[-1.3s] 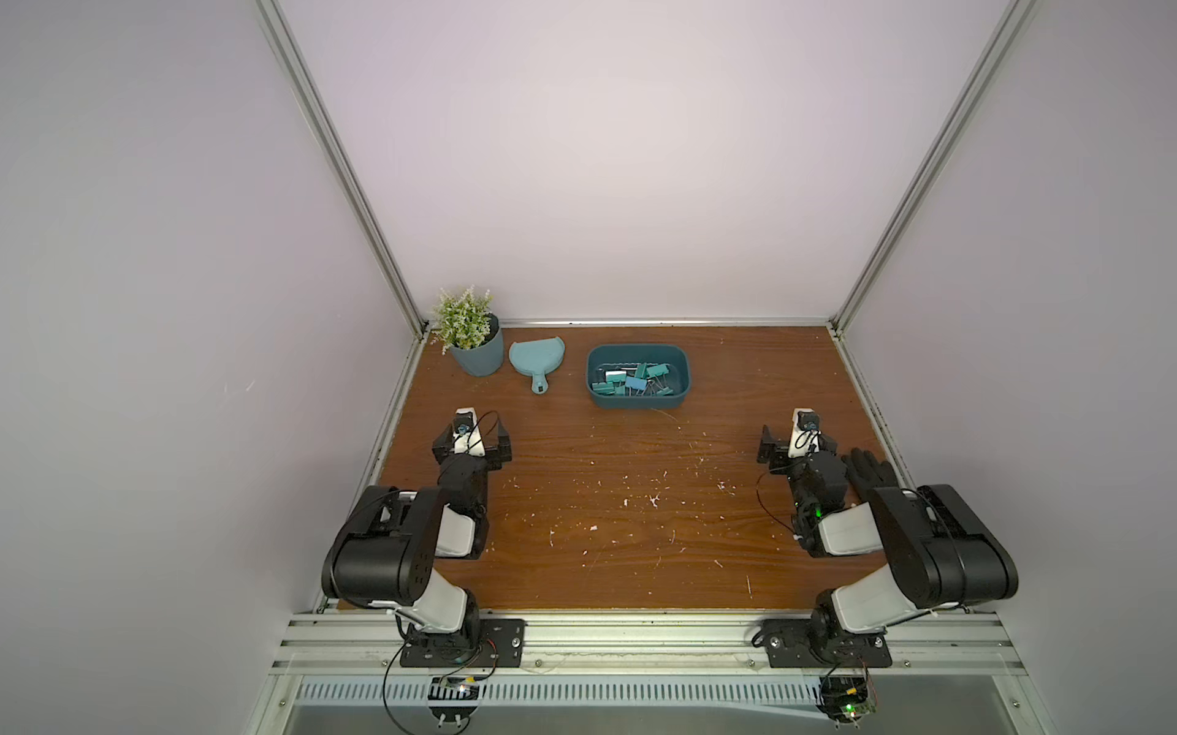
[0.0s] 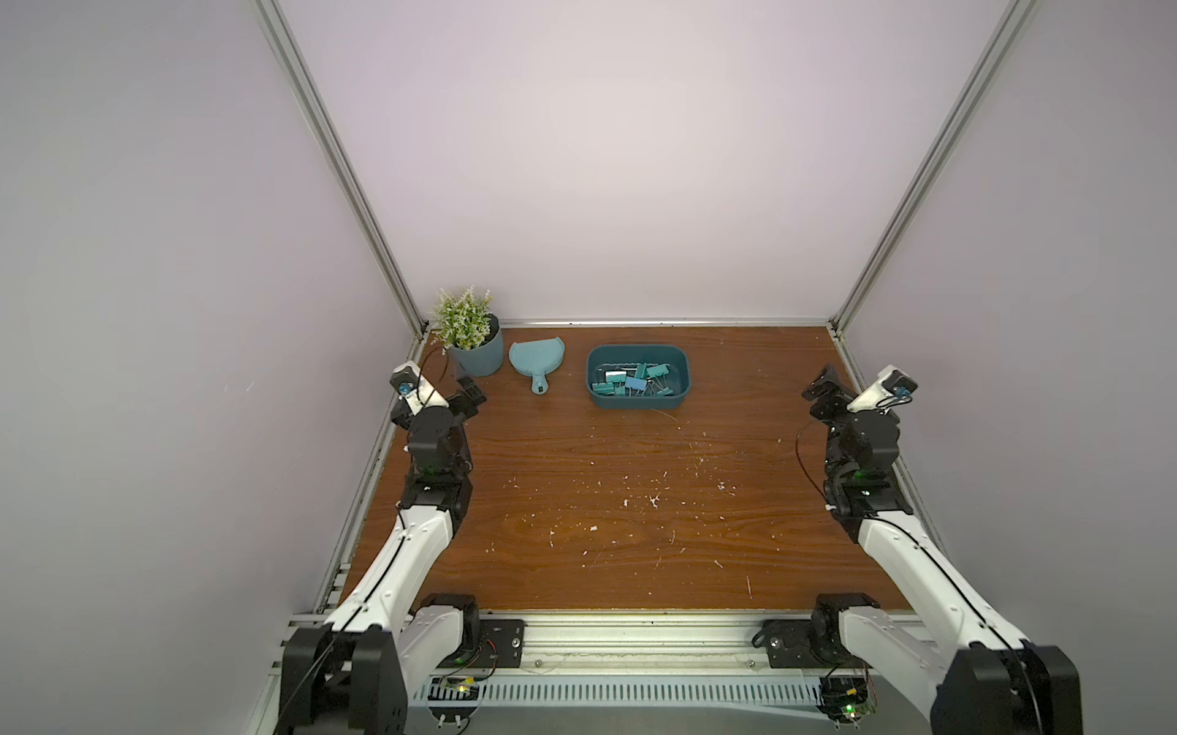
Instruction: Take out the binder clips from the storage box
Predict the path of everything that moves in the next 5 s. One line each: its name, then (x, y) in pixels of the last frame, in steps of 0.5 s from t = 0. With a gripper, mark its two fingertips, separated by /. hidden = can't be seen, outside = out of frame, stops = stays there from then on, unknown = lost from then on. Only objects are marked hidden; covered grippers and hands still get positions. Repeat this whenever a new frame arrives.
teal storage box: (638, 375) (638, 375) (638, 375) (638, 375) (634, 395) (633, 418) (640, 428) stops
teal binder clip: (657, 369) (657, 369) (657, 369) (657, 369) (654, 389) (653, 410) (662, 421) (662, 421) hidden hidden hidden
teal binder clip: (640, 371) (640, 371) (640, 371) (640, 371) (637, 390) (636, 412) (644, 421) stops
teal binder clip: (616, 377) (616, 377) (616, 377) (616, 377) (612, 395) (611, 416) (618, 426) stops
blue binder clip: (636, 384) (636, 384) (636, 384) (636, 384) (633, 403) (631, 425) (638, 435) stops
robot's left gripper: (414, 387)/(459, 364) (458, 378)/(499, 356) (551, 369)/(588, 357) (581, 372)/(597, 369) (593, 376)/(595, 376) (582, 419)/(583, 419) (588, 424)/(598, 422) (577, 413)/(612, 404) (572, 394)/(611, 385) (569, 393)/(607, 383) (561, 382)/(601, 371)
robot's right gripper: (828, 367)/(871, 393) (773, 360)/(813, 379) (717, 381)/(755, 393) (710, 389)/(750, 400) (708, 393)/(748, 403) (696, 398)/(736, 406) (675, 414)/(715, 418) (665, 410)/(679, 409) (663, 434)/(672, 432) (659, 433)/(666, 431) (663, 427)/(663, 427)

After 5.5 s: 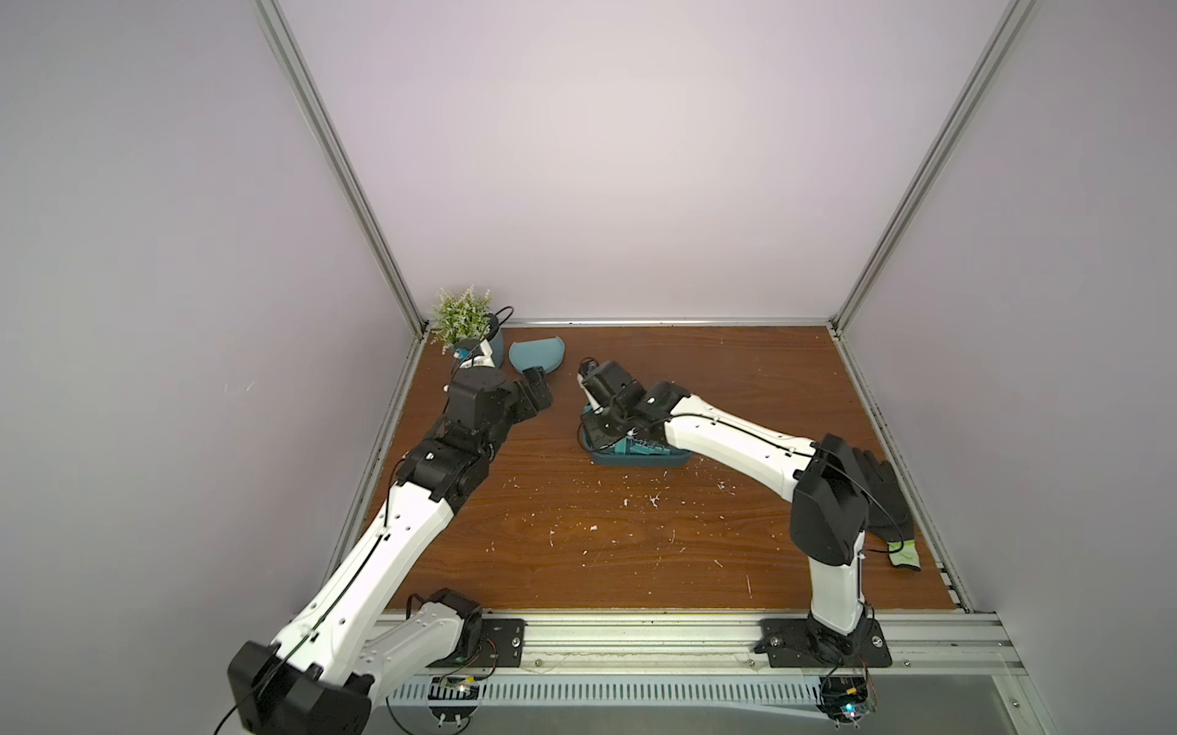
robot's left gripper: (498, 389)/(541, 371) (432, 437)/(479, 409) (428, 449)/(476, 421) (433, 450)/(480, 422) (455, 446)/(500, 419) (499, 444)/(540, 425) (522, 427)/(562, 413) (527, 421)/(567, 408) (527, 417)/(568, 404) stops
robot's right gripper: (594, 424)/(594, 423) (511, 491)/(511, 490) (505, 494)/(505, 494) (498, 497)/(520, 490) (555, 450)/(575, 445) (636, 418)/(649, 417) (643, 422)/(657, 421) (636, 417)/(654, 416) (637, 421)/(654, 421) (642, 420)/(654, 420) (649, 404)/(662, 403)

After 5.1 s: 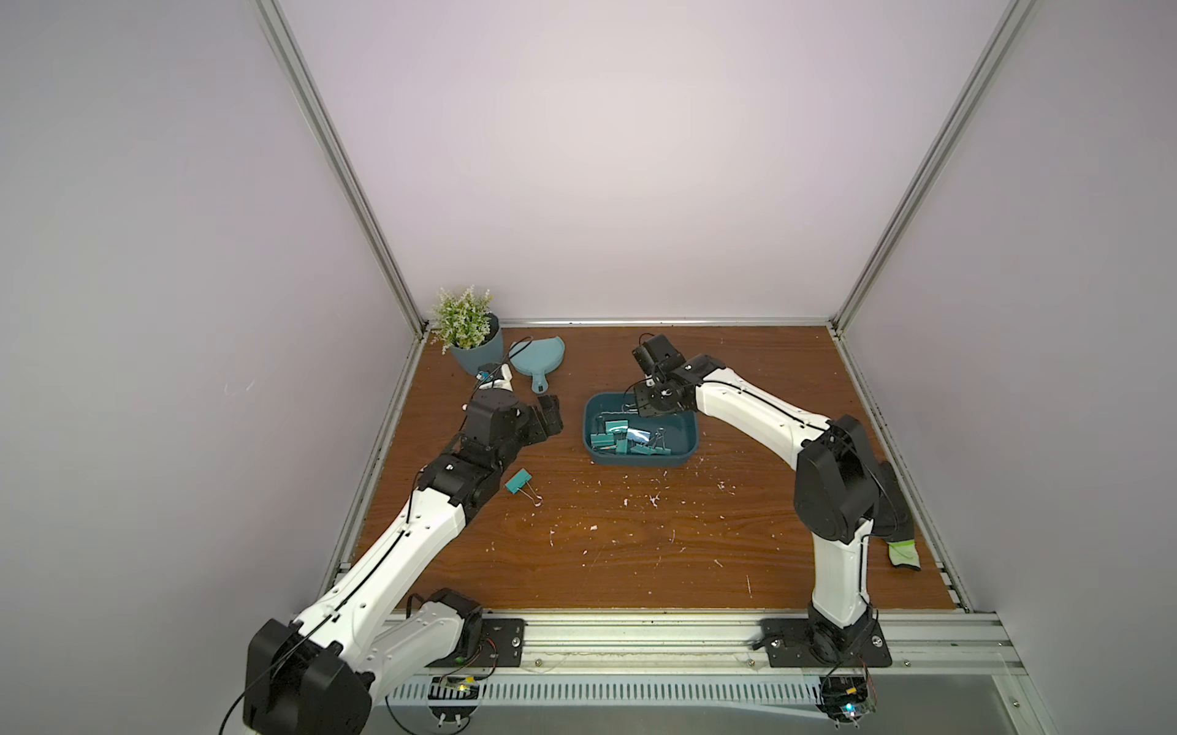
teal binder clip: (644, 406) hidden hidden hidden hidden (554, 489) stops
robot's left gripper: (514, 412)/(556, 399) (473, 432)/(518, 414) (460, 452)/(506, 433) (459, 454)/(505, 435) (456, 449)/(503, 429) (485, 448)/(530, 430) (510, 439)/(552, 424) stops
robot's right gripper: (644, 404)/(656, 402) (574, 455)/(583, 445) (561, 499)/(568, 487) (547, 494)/(556, 476) (550, 476)/(568, 452) (591, 411)/(623, 396) (613, 425)/(641, 417) (601, 423)/(630, 416) stops

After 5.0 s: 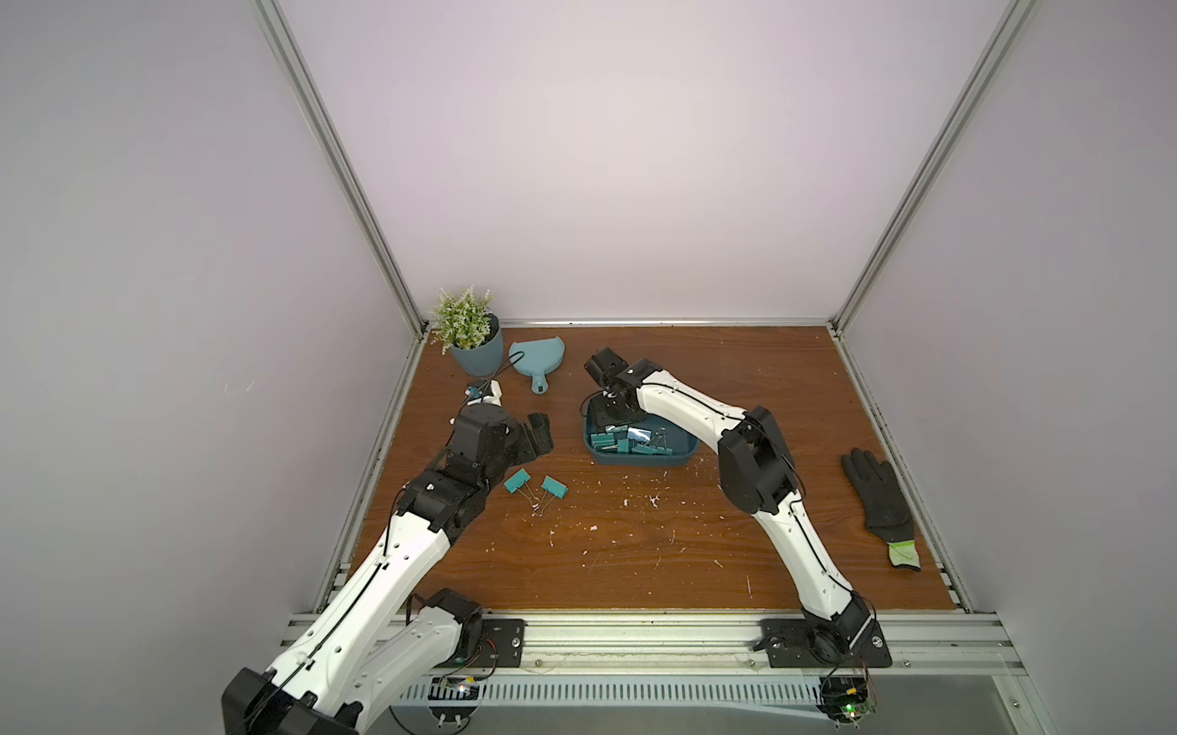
robot's right gripper: (599, 421)/(625, 417) (604, 424)/(624, 421) (607, 410)/(629, 407) (609, 416)/(632, 413) (622, 415)/(644, 412) (616, 410)/(643, 407) (617, 411)/(644, 408) (618, 417)/(643, 413) (623, 416)/(643, 412) (624, 397)/(646, 394) (608, 417)/(635, 413)

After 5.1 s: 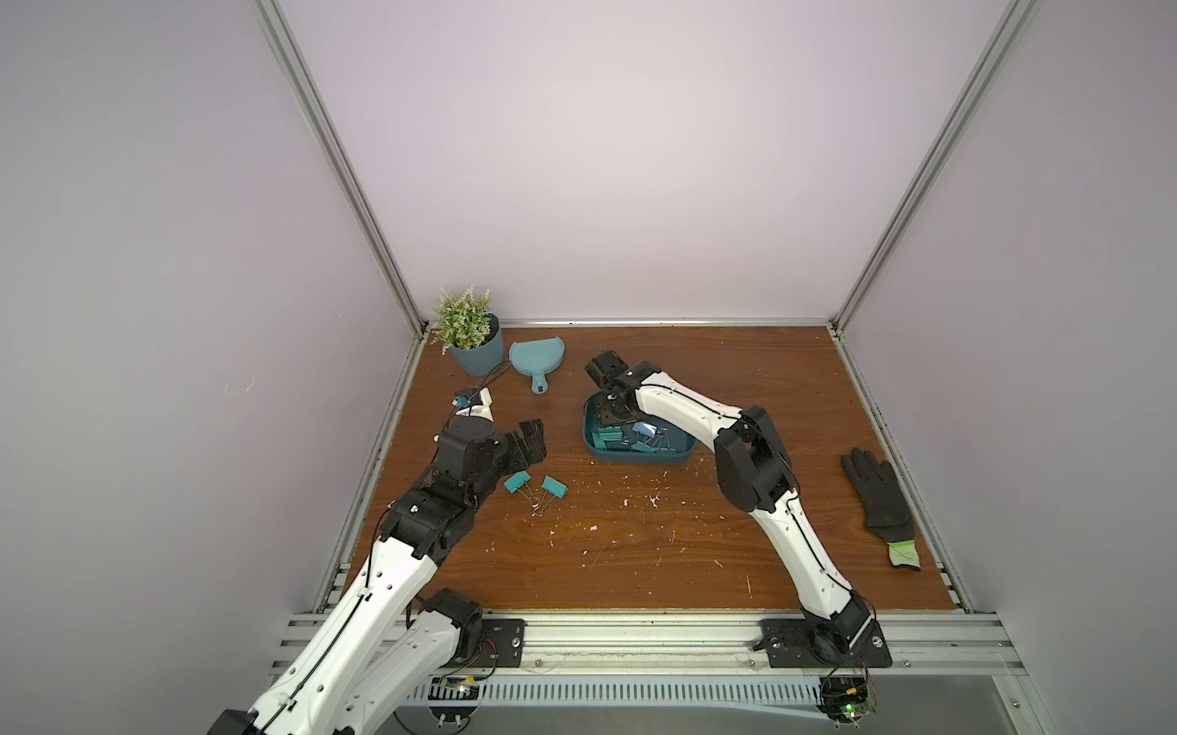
teal binder clip: (612, 421) (614, 421) (618, 419) (622, 417) (622, 417) (622, 417) hidden hidden hidden hidden (581, 481)
robot's left gripper: (497, 437)/(541, 423) (499, 438)/(543, 424) (501, 437)/(545, 423) (501, 436)/(545, 423) (501, 436)/(545, 423) (501, 436)/(545, 423) (498, 434)/(542, 421) (486, 441)/(531, 426) (479, 452)/(524, 438) (478, 456)/(524, 442) (508, 453)/(547, 440)
robot's right gripper: (607, 417)/(635, 413) (608, 416)/(636, 412) (610, 409)/(640, 405) (610, 408)/(637, 404) (616, 409)/(637, 406) (619, 412)/(639, 409) (619, 394)/(640, 392) (590, 460)/(613, 456) (573, 476)/(596, 474) (564, 475)/(596, 472) (593, 425)/(638, 425)

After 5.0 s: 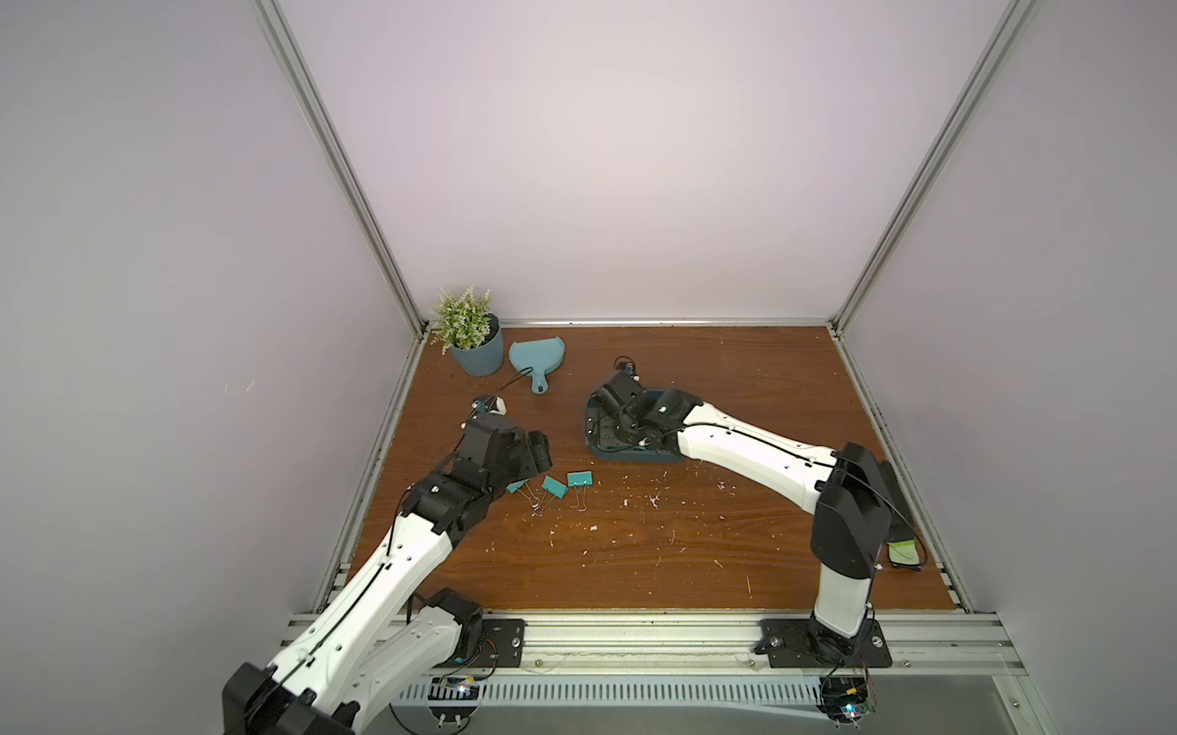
blue binder clip: hidden (647, 428) (647, 428) (647, 428) (647, 428) (648, 427) (644, 430) (632, 436) (618, 482) (607, 490) (605, 491)
robot's left gripper: (508, 453)/(547, 440) (566, 425)/(597, 417) (584, 422)/(619, 415) (577, 418)/(618, 410) (570, 413)/(612, 406) (564, 413)/(606, 405) (561, 410)/(603, 401) (542, 412)/(586, 402) (520, 423)/(565, 410) (514, 432)/(558, 418) (516, 435)/(561, 420)
robot's right gripper: (593, 425)/(638, 425) (660, 417)/(704, 422) (652, 411)/(692, 416) (635, 421)/(669, 425) (633, 419)/(663, 424) (639, 420)/(659, 424) (642, 407)/(663, 410) (628, 414)/(650, 412) (607, 474)/(629, 467) (592, 481)/(615, 474) (585, 474)/(619, 465)

